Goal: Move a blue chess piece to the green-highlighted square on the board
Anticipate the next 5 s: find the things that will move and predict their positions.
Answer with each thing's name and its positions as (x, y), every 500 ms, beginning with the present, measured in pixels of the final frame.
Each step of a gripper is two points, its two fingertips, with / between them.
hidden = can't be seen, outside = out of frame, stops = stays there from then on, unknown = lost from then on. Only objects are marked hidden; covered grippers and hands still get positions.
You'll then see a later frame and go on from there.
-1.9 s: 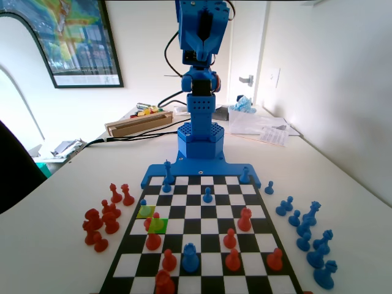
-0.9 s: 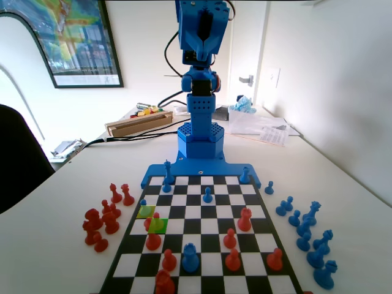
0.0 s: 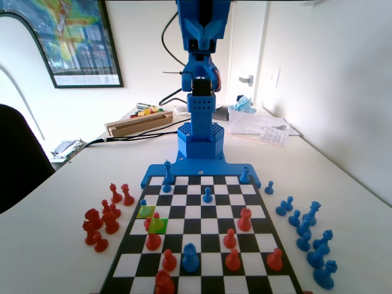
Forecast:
gripper: (198, 66)/(198, 66) (173, 111)/(173, 111) (161, 153)/(161, 153) (143, 200)/(143, 200) (146, 227)/(151, 227) (156, 227)/(165, 226) (151, 225)/(161, 224) (148, 234)/(158, 233) (153, 237)/(162, 236) (150, 238)/(158, 238) (151, 239)/(156, 238)

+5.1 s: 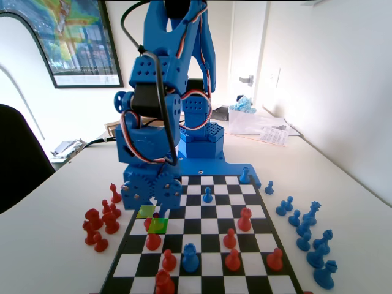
red pawn: (157, 222) (157, 222) (146, 205) (113, 184) (90, 173) (85, 194) (94, 204) (98, 208) stops
gripper: (151, 238)/(155, 238) (151, 239)/(152, 239) (147, 219)/(148, 219) (108, 198)/(109, 198) (91, 183)/(91, 184) (86, 204)/(87, 204) (94, 215)/(95, 216) (95, 219)/(98, 220) (95, 215)/(101, 217) (89, 198)/(96, 200) (114, 215)/(123, 217)

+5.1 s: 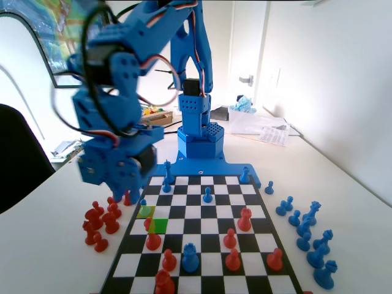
blue pawn: (145, 208) (145, 208) (145, 208) (145, 208) (145, 208) (144, 208) (145, 209) (150, 215) (157, 222) stops
gripper: (123, 216)/(132, 217) (142, 213)/(151, 213) (137, 215)/(145, 216) (134, 220)/(143, 221) (139, 222)/(147, 223) (138, 224)/(139, 224) (140, 222)/(142, 222) (145, 231)/(146, 231) (152, 237)/(154, 237) (154, 235)/(156, 235) (157, 231)/(169, 232)

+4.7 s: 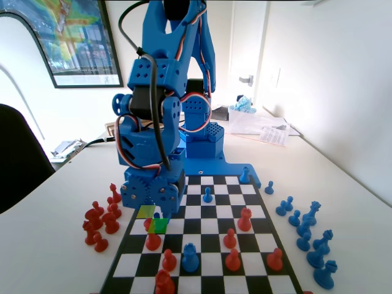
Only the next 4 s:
gripper: (155, 235)/(164, 236) (158, 225)/(170, 226) (170, 190)/(170, 190) (191, 130)/(191, 130) (200, 87)/(200, 87) (202, 84)/(202, 84) (199, 79)/(199, 79) stops

